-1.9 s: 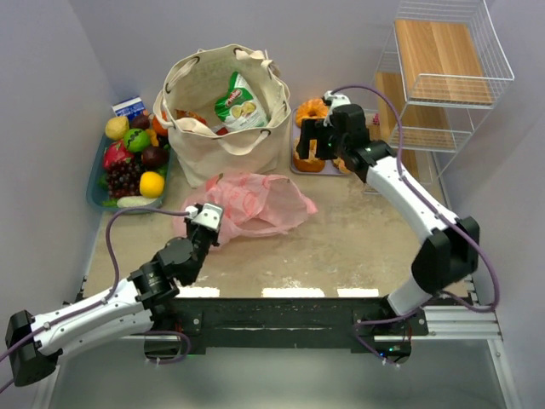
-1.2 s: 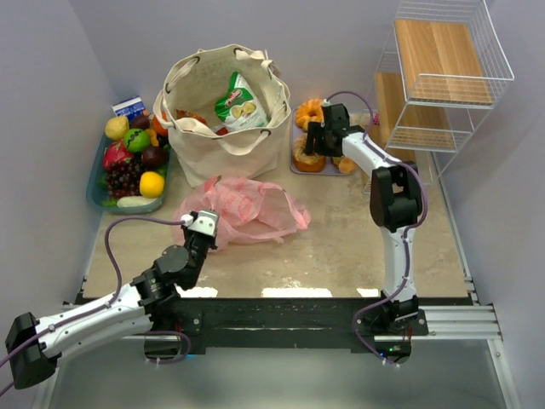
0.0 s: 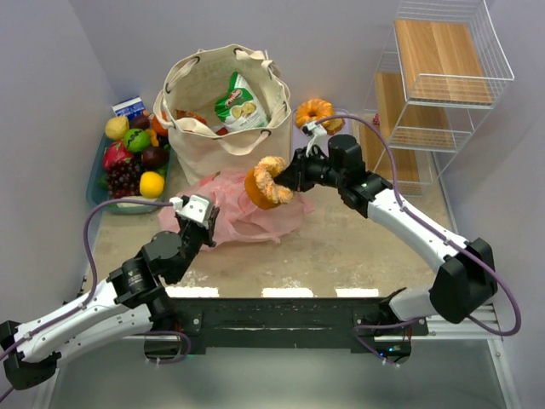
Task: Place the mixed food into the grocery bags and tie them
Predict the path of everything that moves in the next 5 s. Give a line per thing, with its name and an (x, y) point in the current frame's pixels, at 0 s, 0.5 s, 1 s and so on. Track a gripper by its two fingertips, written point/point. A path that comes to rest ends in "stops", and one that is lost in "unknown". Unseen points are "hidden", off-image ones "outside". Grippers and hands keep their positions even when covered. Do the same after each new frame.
pink plastic bag: (236, 207) (232, 209) (222, 209) (223, 213) (228, 220) (232, 227) (236, 234) (234, 233) (230, 233) (235, 229) (255, 228)
crumb-topped donut: (268, 182) (280, 200) (278, 208) (271, 209) (269, 210) (270, 215) stops
robot's left gripper: (219, 207)/(219, 207) (220, 209)/(220, 209) (231, 211)/(231, 211) (261, 228)/(261, 228) (267, 229)/(282, 254) (244, 213)/(267, 227) (228, 220)/(248, 228) (228, 217)/(249, 227) (235, 223)/(238, 224) (242, 217)/(242, 217) (260, 213)/(260, 213)
robot's right gripper: (277, 179)/(278, 178) (288, 196)/(289, 196) (288, 208)/(289, 207) (272, 201)/(274, 201) (276, 218)/(278, 218) (277, 218)/(279, 218) (277, 218)/(279, 218) (277, 218)/(279, 217) (278, 220)/(280, 220) (278, 216)/(280, 216) (266, 211)/(268, 211)

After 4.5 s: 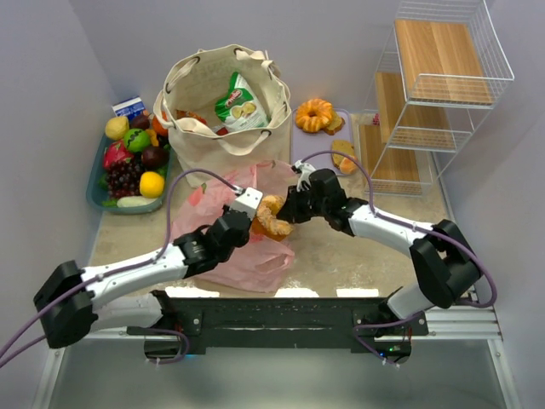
pink plastic bag: (235, 228) (256, 228) (256, 236) (258, 221) (264, 228) (258, 233) (254, 232) (253, 231) (258, 221) (270, 207) (268, 208)
crumb-topped donut: (272, 217) (272, 217) (280, 209) (296, 204) (280, 214) (271, 226) hidden hidden hidden (281, 220) (282, 222)
robot's left gripper: (243, 216)/(243, 216) (263, 214)/(263, 214) (277, 216)/(277, 216) (260, 208)/(260, 208) (267, 226)/(267, 226) (264, 225)/(264, 225) (260, 224)/(260, 224) (258, 224)/(258, 224) (254, 217)/(254, 217) (247, 215)/(247, 215) (235, 210)/(235, 210)
robot's right gripper: (278, 216)/(280, 215) (265, 211)/(267, 210) (274, 206)/(276, 206) (308, 205)/(310, 204) (276, 213)/(278, 212) (260, 221)/(276, 212) (283, 220)/(305, 212) (286, 227)/(303, 221) (293, 207)/(293, 207) (296, 184)/(297, 184) (297, 169)/(325, 160)

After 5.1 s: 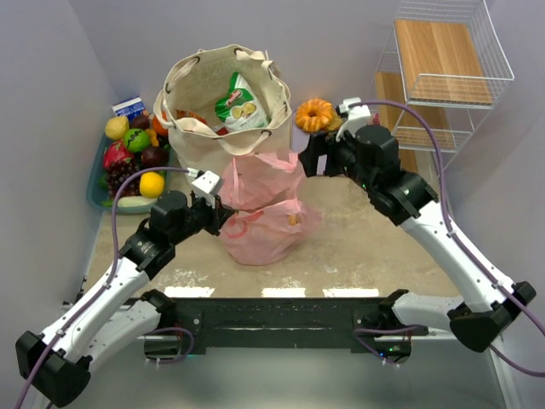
small bread roll: hidden (347, 164) (347, 164) (347, 162) (338, 144) (321, 144) (288, 166) (260, 176) (249, 176) hidden hidden
robot's left gripper: (233, 209)/(233, 209) (229, 208)/(229, 208) (229, 208)/(229, 208) (229, 209)/(229, 209) (231, 209)/(231, 209) (224, 184)/(248, 194) (242, 184)/(246, 185) (240, 186)/(240, 186) (239, 188)/(239, 188) stops
robot's right gripper: (301, 154)/(330, 147) (325, 148)/(350, 148) (340, 159)/(361, 159) (349, 161)/(350, 161) (344, 134)/(344, 134) (330, 136)/(330, 135) (299, 158)/(299, 158) (253, 181)/(253, 181) (248, 178)/(255, 173) (246, 184)/(266, 169) (301, 129)/(326, 124)

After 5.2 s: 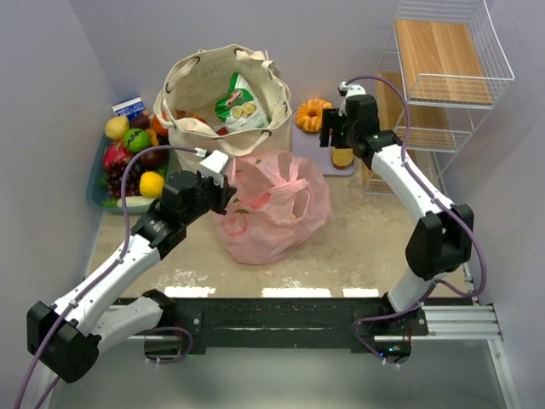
bread slice: (342, 153) (342, 153) (342, 154) (341, 156) (327, 152) (298, 142) (266, 160) (249, 173) (255, 180) (259, 188) (257, 195)
robot's right gripper: (320, 138)/(342, 137) (326, 159)/(347, 159) (331, 161)/(348, 159) (341, 159)/(342, 159) (339, 148)/(340, 148) (300, 157)/(300, 157) (256, 188)/(256, 188) (254, 174)/(254, 174) (268, 188)/(268, 188) (267, 200)/(268, 200) (264, 207)/(264, 207)

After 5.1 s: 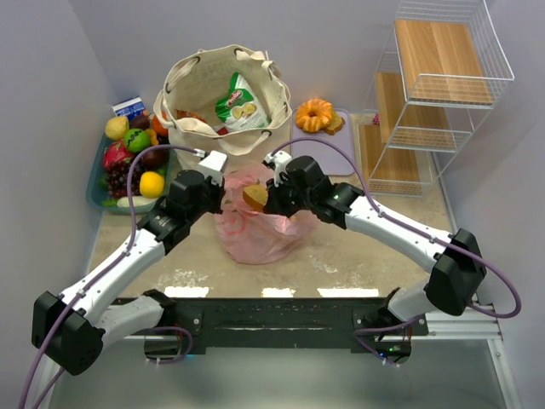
bread slice: (256, 198) (264, 205) (259, 211) (260, 210) (261, 210) (261, 210) hidden hidden hidden hidden hidden
yellow-orange citrus fruit: (152, 184) (152, 184) (152, 184) (152, 184) (152, 184) (152, 184) hidden (154, 186) (154, 177) (183, 159) (253, 162)
robot's left gripper: (223, 191)/(223, 191) (221, 186)/(221, 186) (226, 186)/(226, 186) (225, 186)/(225, 186) (222, 186)/(222, 186) (193, 174)/(223, 185) (138, 181)/(167, 175) (141, 184)/(165, 179) (144, 184)/(164, 180) (163, 148)/(187, 152) (246, 158)/(265, 171)
robot's right gripper: (266, 209)/(266, 209) (274, 219)/(274, 219) (253, 220)/(272, 208) (270, 213)/(291, 192) (274, 242)/(285, 220) (279, 212)/(279, 212) (277, 208)/(277, 208) stops

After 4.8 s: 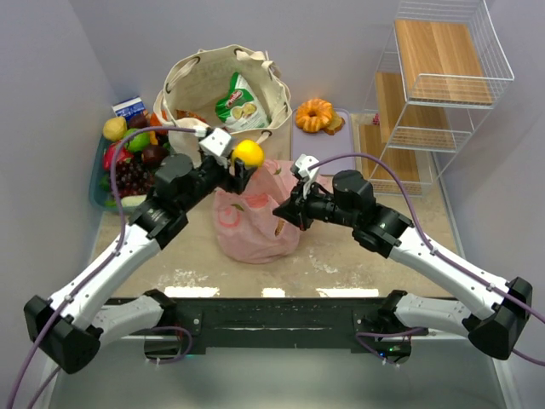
yellow-orange citrus fruit: (248, 154) (264, 177) (276, 197) (276, 199) (276, 200) (278, 200) (278, 201) (278, 201) (278, 206) (279, 210) (280, 213)
dark purple grape bunch: (131, 176) (131, 176) (131, 176) (131, 176) (132, 176) (134, 176) (133, 173) (135, 166) (179, 151) (254, 168) (287, 178)
robot's left gripper: (235, 151)/(255, 165) (245, 161)/(268, 177) (220, 147)/(247, 164) (110, 140)/(145, 135) (104, 179)/(128, 168) (121, 188)/(138, 180) (132, 179)/(134, 178) (125, 159)/(127, 158) (169, 139)/(172, 140) (253, 154)/(254, 157) (289, 168)/(290, 171)

